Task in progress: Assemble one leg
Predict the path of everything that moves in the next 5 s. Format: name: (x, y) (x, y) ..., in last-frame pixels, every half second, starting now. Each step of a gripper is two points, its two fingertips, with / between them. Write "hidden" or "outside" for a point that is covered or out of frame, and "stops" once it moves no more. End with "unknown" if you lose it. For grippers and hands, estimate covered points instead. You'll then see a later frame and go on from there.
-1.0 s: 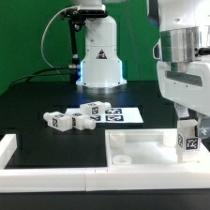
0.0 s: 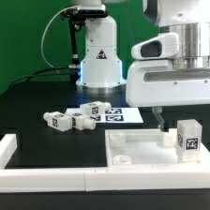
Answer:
gripper: (168, 131)/(208, 130) (175, 131)/(204, 131) (179, 130)/(194, 133) (186, 128)/(189, 132) (173, 127)/(205, 133) (168, 130)/(207, 133) (170, 131)/(208, 130) (181, 130)/(199, 131) (183, 128)/(193, 132) (187, 128)/(191, 132) (191, 128)/(189, 132)

